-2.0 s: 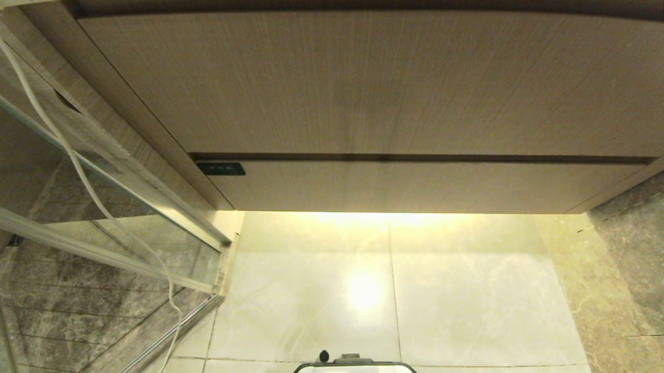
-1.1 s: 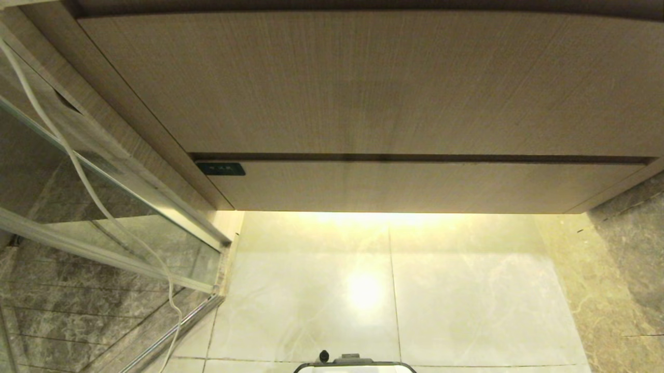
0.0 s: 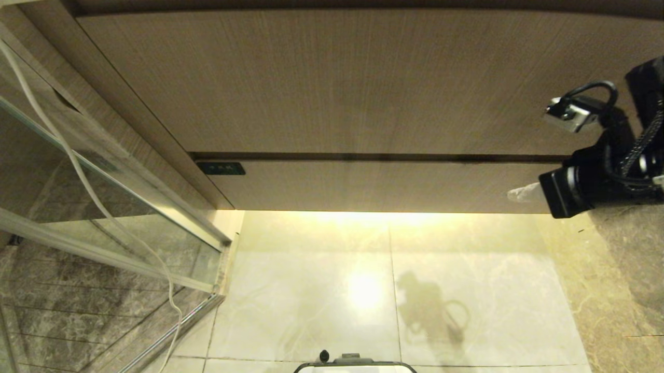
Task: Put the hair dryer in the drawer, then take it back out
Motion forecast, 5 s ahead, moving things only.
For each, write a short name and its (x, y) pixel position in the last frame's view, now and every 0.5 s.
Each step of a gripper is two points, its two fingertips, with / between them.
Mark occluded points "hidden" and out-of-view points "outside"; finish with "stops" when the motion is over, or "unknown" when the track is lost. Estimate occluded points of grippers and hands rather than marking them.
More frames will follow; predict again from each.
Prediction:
robot's right gripper: (510, 199)/(511, 198) (485, 253)/(496, 227) (463, 233)/(470, 188) (460, 219)/(468, 172) (460, 209)/(469, 162) (462, 211)/(472, 165) (463, 215)/(472, 169) (462, 206)/(473, 160) (457, 203)/(468, 159) (457, 206)/(469, 164) (467, 222)/(477, 180)

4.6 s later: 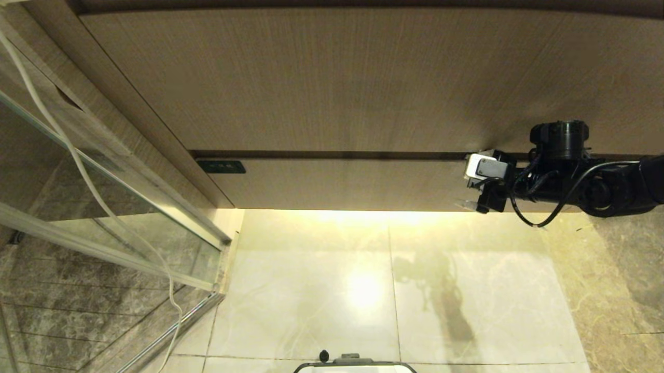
wooden drawer: (409, 184) (409, 188) (409, 195) (411, 206) (412, 207) (411, 206) (413, 212) (414, 222) (416, 232) (418, 248) (420, 268)
robot's right gripper: (458, 209)/(470, 167) (467, 224)/(477, 181) (471, 231)/(480, 188) (473, 238)/(481, 194) (484, 245)/(495, 201) (513, 270)/(528, 225) (521, 231)/(536, 207) (583, 203)/(585, 202) outside outside outside

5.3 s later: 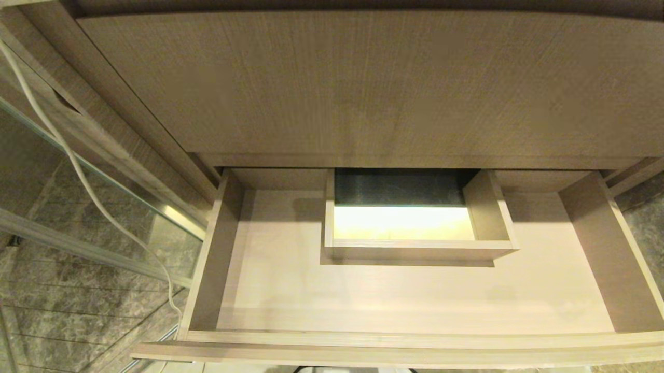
wooden drawer: (420, 274) (420, 274) (420, 274) (436, 283) (456, 292) (458, 291) (435, 289) (414, 284) (396, 279) (378, 274) (375, 278)

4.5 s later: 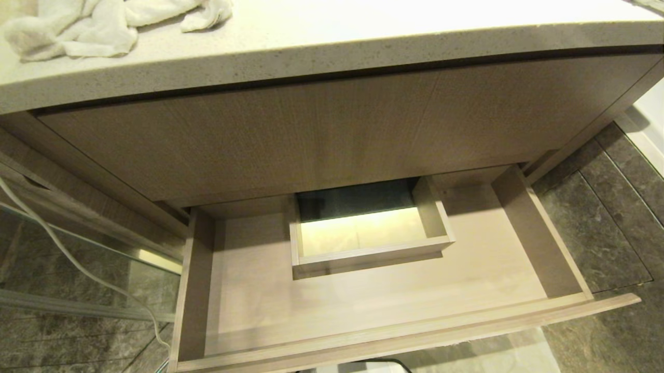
wooden drawer: (379, 274) (375, 278) (372, 282) (370, 285) (370, 287) (369, 290) (372, 307) (373, 332) (375, 354) (376, 359) (377, 361)
white hair dryer: hidden hidden (547, 62) (538, 74) (528, 87) (529, 92) (543, 110) (560, 138) (579, 170) (583, 177) (584, 179)

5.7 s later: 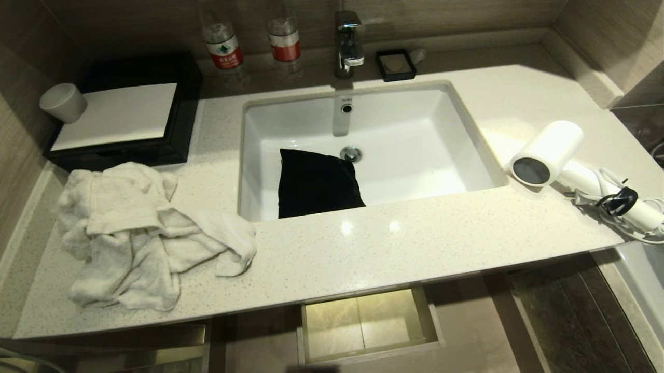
robot's right gripper: outside outside outside outside outside (620, 205)/(660, 195) (599, 201)/(644, 186) (591, 195)/(634, 178) (579, 186)/(620, 170) (567, 183)/(605, 167) (560, 183)/(595, 167)

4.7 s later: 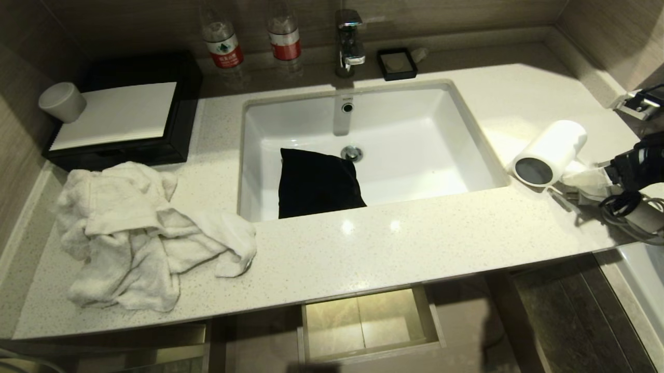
wooden drawer: (377, 361) (377, 361) (377, 361) (377, 361) (377, 361) (377, 361) (376, 359) (376, 357) (374, 338) (373, 315) (370, 293)
white hair dryer: (584, 179) (584, 179) (587, 177) (590, 175) (598, 172) (607, 172) (614, 172) (620, 171) (626, 169) (631, 167) (633, 166)
robot's right gripper: (564, 183)/(600, 167) (559, 183)/(594, 167) (560, 185)/(584, 171) (569, 184)/(582, 177) (578, 183)/(591, 176) (590, 184)/(604, 177) (601, 184)/(616, 176) (609, 190)/(624, 180) (619, 192)/(635, 181) (626, 194)/(643, 183) (631, 198)/(648, 188)

